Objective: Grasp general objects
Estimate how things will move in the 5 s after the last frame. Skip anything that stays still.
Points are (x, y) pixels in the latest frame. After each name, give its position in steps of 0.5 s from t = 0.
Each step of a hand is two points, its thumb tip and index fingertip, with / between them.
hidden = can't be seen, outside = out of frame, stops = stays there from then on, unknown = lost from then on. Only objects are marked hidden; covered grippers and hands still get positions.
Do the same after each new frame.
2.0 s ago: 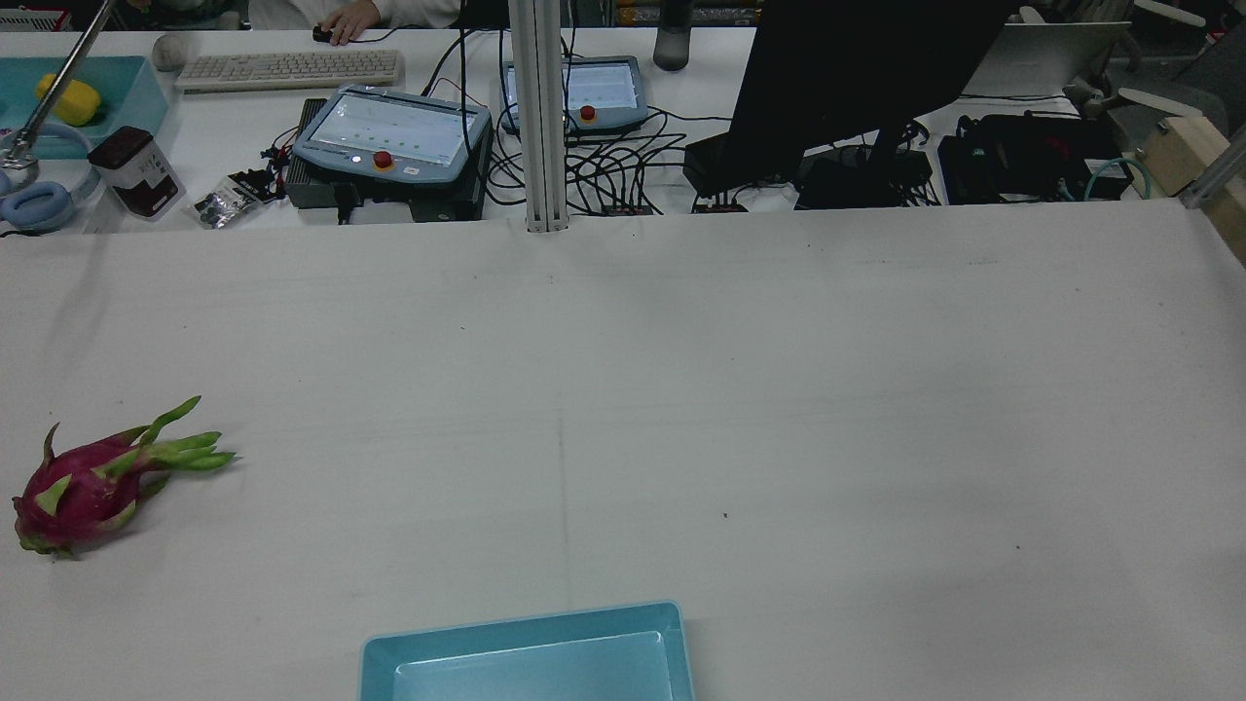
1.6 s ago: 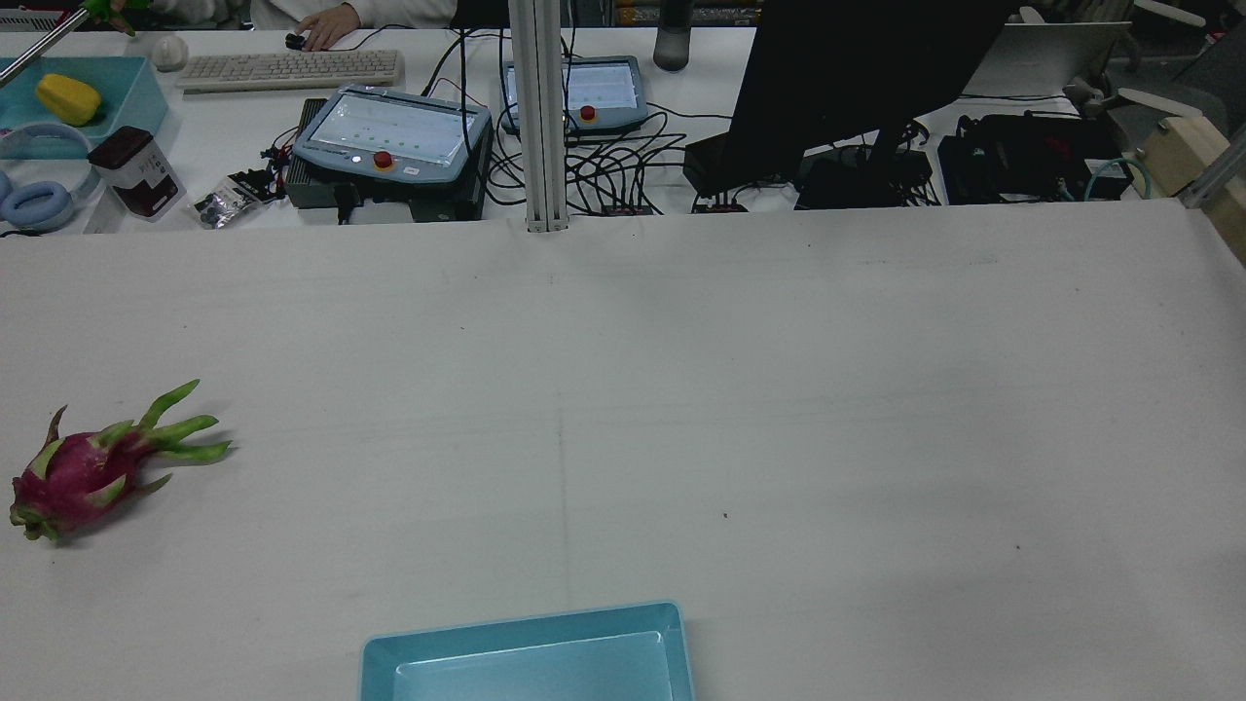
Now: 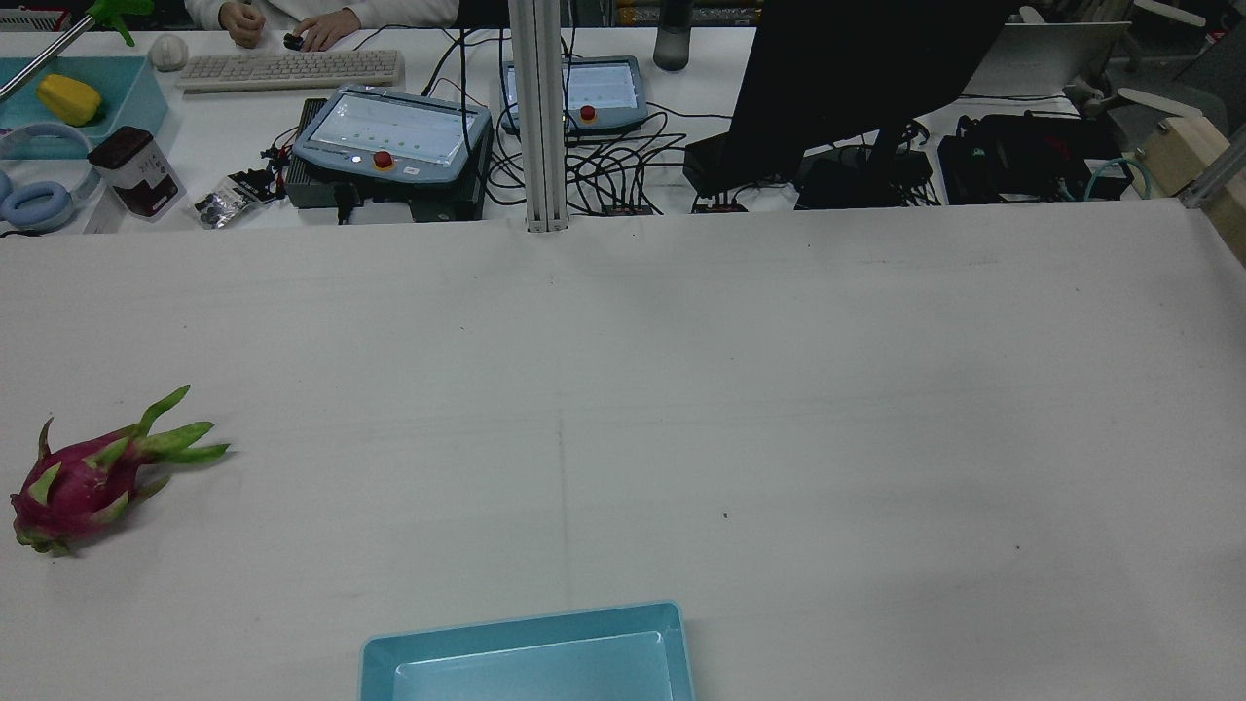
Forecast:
five-fingered robot hand: outside outside outside outside outside outside outside outside outside (0, 465)/(33, 324) (0, 451)/(67, 294)

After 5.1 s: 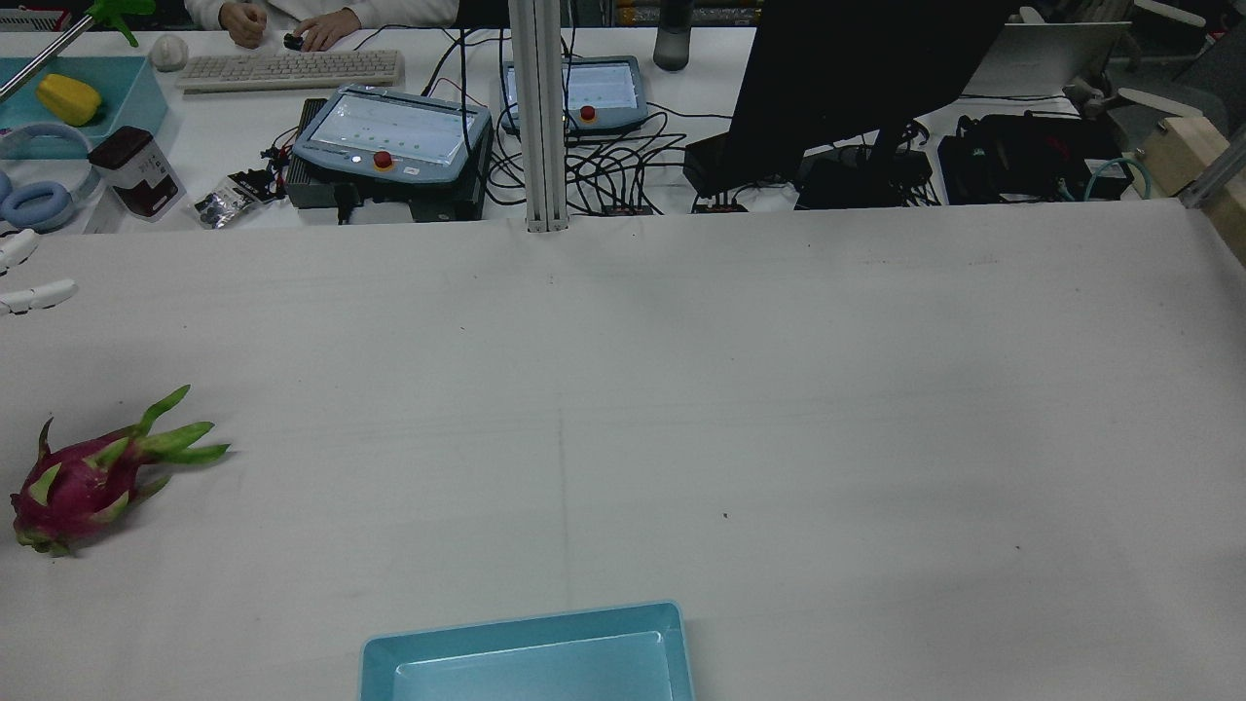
five-fingered robot hand: (0, 448)/(76, 286) (0, 427)/(70, 250) (8, 422)/(93, 225) (39, 472)/(141, 289) (54, 520)/(119, 383) (27, 509)/(83, 344) (0, 498)/(55, 297) (8, 533)/(62, 325) (22, 550)/(68, 341) (38, 558)/(75, 352) (61, 573)/(89, 367)

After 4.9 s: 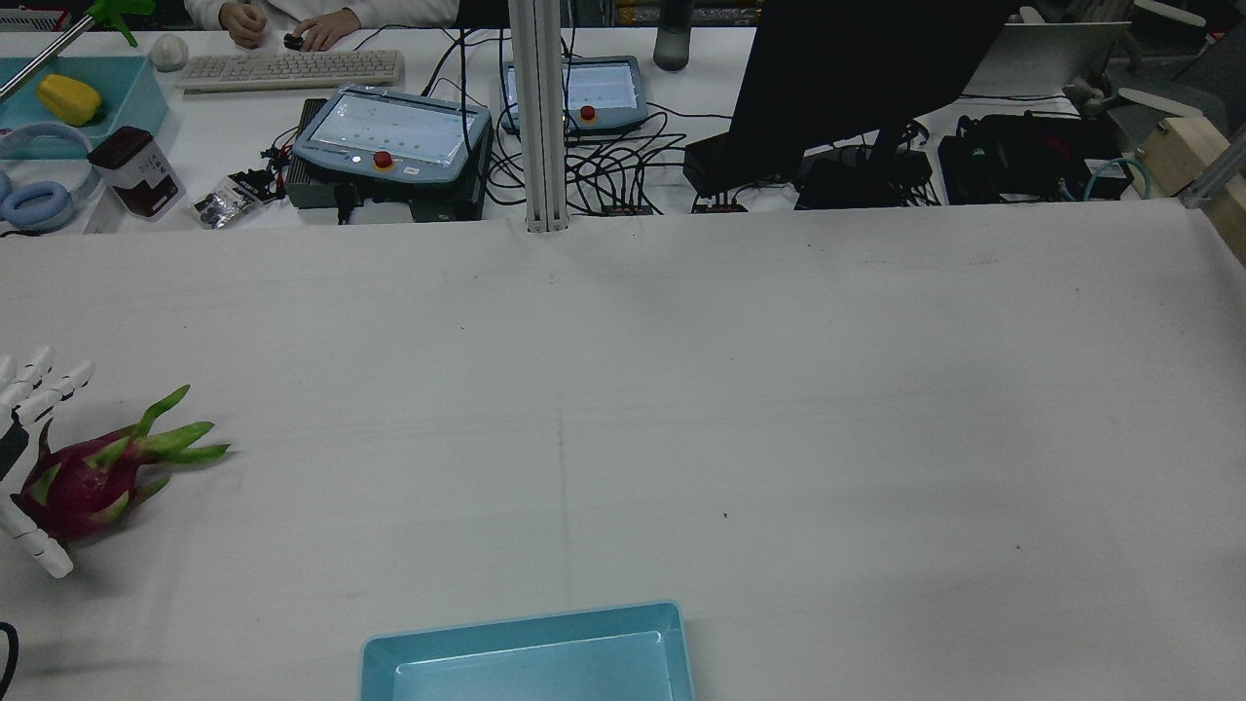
five-fingered robot hand: (64, 573)/(91, 366) (51, 576)/(78, 369) (16, 580)/(30, 368) (50, 563)/(35, 370) (117, 550)/(105, 410) (130, 550)/(96, 429) (128, 546)/(114, 398) (129, 546)/(106, 367) (137, 544)/(103, 375) (138, 545)/(100, 432) (108, 564)/(92, 445)

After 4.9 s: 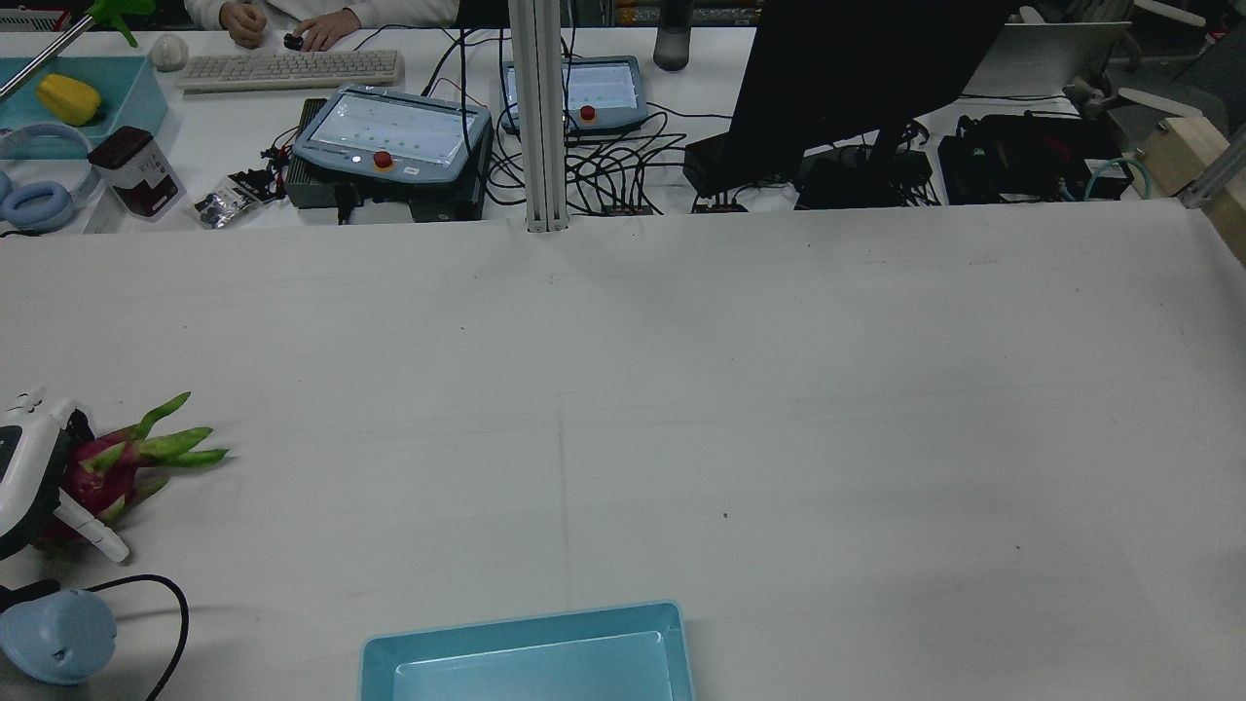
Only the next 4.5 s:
pink dragon fruit: (103, 479) (94, 484) (96, 467) (112, 443) (205, 465) (312, 495) (422, 551) (490, 594) (558, 637) (553, 685)
five-fingered robot hand: (125, 559)/(91, 444) (52, 580)/(93, 449) (77, 566)/(86, 431) (126, 533)/(88, 408) (242, 510)/(181, 427) (323, 553)/(301, 453) (404, 626)/(415, 505) (455, 658)/(483, 549) (507, 690)/(551, 594) (507, 699)/(576, 628)

